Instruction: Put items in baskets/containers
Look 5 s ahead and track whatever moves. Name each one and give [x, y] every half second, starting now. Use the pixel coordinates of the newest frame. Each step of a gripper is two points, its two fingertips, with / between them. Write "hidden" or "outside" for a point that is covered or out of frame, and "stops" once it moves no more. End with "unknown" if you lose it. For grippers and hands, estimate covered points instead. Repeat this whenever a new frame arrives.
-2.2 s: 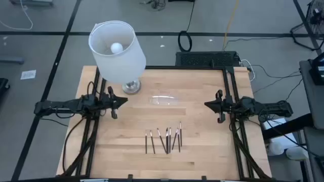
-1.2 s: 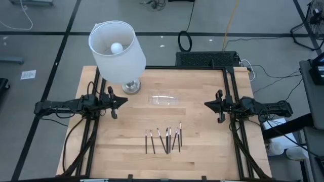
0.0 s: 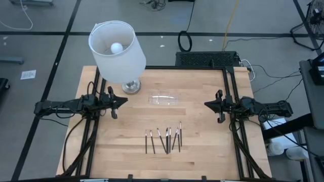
robot's right gripper: [204, 105]/[204, 105] [204, 105]/[204, 105] [204, 105]/[204, 105] [204, 105]/[204, 105] [204, 105]/[204, 105] [204, 105]/[204, 105] [206, 103]/[206, 103] [205, 99]/[205, 99] [188, 109]/[188, 109] [184, 117]/[185, 117] [180, 123]/[186, 118]

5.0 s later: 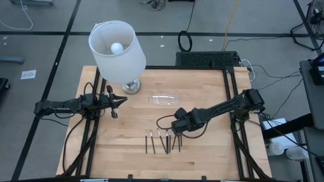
thin black paintbrush: [181, 134] [181, 134] [181, 134] [181, 134] [177, 123] [172, 110] [172, 103] [172, 96] stops
robot's right gripper: [180, 123]/[186, 118] [179, 126]/[185, 123] [178, 126]/[184, 122] [181, 127]/[185, 123] [184, 124]/[184, 124] [170, 106]/[170, 105] [172, 86]/[172, 86] [169, 87]/[169, 87] [170, 88]/[170, 88] [171, 89]/[171, 89] [170, 88]/[172, 86]

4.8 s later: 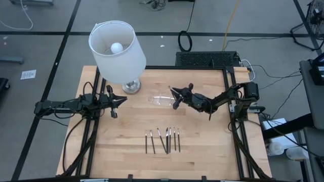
robot's left gripper: [127, 97]/[127, 99] [127, 97]/[127, 99] [127, 96]/[127, 98] [126, 95]/[127, 96] [128, 100]/[129, 101] [132, 114]/[132, 115] [137, 119]/[137, 120] [135, 117]/[135, 118] stops
robot's right gripper: [170, 89]/[171, 88] [175, 95]/[177, 92] [181, 105]/[181, 104] [192, 104]/[192, 104] [195, 100]/[195, 100] [198, 93]/[198, 93] [196, 101]/[196, 101] [188, 116]/[188, 116] [181, 132]/[181, 132] [179, 134]/[183, 129] [176, 134]/[181, 129]

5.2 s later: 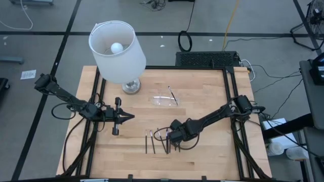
thin black paintbrush: [179, 140] [177, 139] [174, 135] [165, 119] [164, 113] [161, 111] [156, 110] [154, 111] [153, 112] [153, 111] [152, 107]
robot's left gripper: [135, 116]/[135, 117] [135, 116]/[135, 117] [135, 116]/[135, 118] [135, 117]/[135, 119] [139, 103]/[139, 106] [152, 105]/[152, 113] [154, 105]/[153, 114] [154, 106]/[153, 114] [154, 108]/[152, 115] [152, 114]/[152, 114] [154, 106]/[154, 106]
robot's right gripper: [177, 136]/[181, 131] [179, 133]/[180, 131] [175, 126]/[175, 126] [162, 114]/[162, 114] [162, 109]/[162, 109] [160, 111]/[160, 111] [153, 108]/[153, 108] [152, 111]/[152, 111] [152, 110]/[152, 110] [152, 110]/[152, 110] [153, 109]/[153, 107]

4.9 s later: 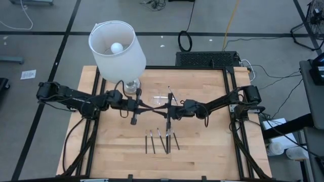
thin black paintbrush: [153, 110] [151, 97] [150, 94] [151, 96] [154, 96] [151, 92] [153, 95] [153, 100] stops
robot's left gripper: [153, 109]/[153, 109] [150, 95]/[151, 95] [149, 93]/[149, 93] [149, 93]/[149, 93] [153, 93]/[153, 93] [151, 90]/[151, 90] [152, 92]/[152, 92] [152, 95]/[152, 95] [151, 94]/[152, 95] [144, 98]/[146, 100] [142, 113]/[142, 113]
robot's right gripper: [153, 109]/[153, 108] [156, 112]/[157, 107] [157, 115]/[158, 110] [158, 112]/[159, 108] [158, 112]/[159, 108] [158, 112]/[159, 108] [158, 112]/[159, 108] [158, 112]/[159, 108] [158, 112]/[159, 108] [158, 112]/[159, 109] [159, 108]/[160, 106]

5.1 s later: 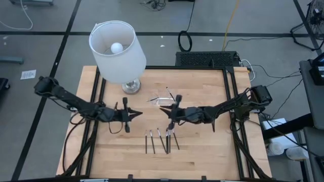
thin black paintbrush: [175, 139] [175, 139] [175, 139] [175, 139] [175, 139] [175, 139] [175, 139] [175, 137] [173, 124] [174, 102] [164, 96]
robot's left gripper: [143, 113]/[143, 113] [143, 119]/[143, 119] [143, 119]/[143, 120] [143, 118]/[143, 120] [143, 118]/[143, 120] [143, 118]/[143, 120] [143, 118]/[143, 120] [143, 118]/[143, 120] [143, 118]/[143, 120] [143, 117]/[143, 119] [144, 115]/[144, 117]
robot's right gripper: [160, 107]/[160, 106] [167, 121]/[167, 121] [171, 132]/[171, 131] [172, 134]/[176, 128] [172, 135]/[176, 129] [171, 136]/[175, 130] [178, 134]/[181, 130] [180, 132]/[181, 132] [175, 116]/[175, 116] [176, 97]/[176, 97] [157, 91]/[157, 91]

